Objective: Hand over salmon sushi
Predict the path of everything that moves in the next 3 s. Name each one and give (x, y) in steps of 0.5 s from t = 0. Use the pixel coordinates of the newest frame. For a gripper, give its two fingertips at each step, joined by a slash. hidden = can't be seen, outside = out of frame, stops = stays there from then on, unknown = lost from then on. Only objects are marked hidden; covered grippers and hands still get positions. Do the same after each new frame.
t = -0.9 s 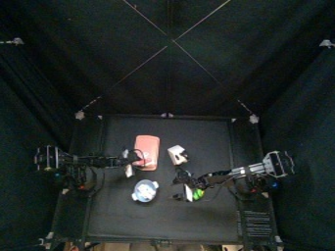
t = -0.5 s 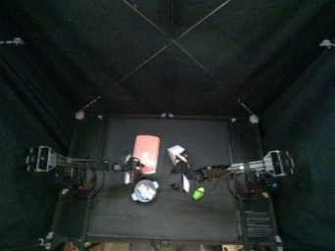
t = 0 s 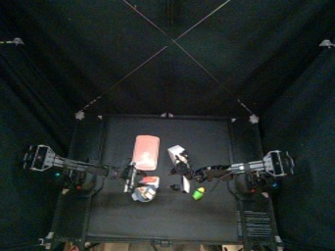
salmon sushi: (150, 181) (156, 181) (159, 181) stops
robot's left gripper: (149, 175)/(146, 186) (154, 176)/(152, 187) (157, 177)/(155, 188) stops
robot's right gripper: (168, 187)/(169, 175) (166, 187)/(165, 174) (164, 187)/(163, 175) (163, 187)/(163, 175) (162, 187)/(162, 174) stops

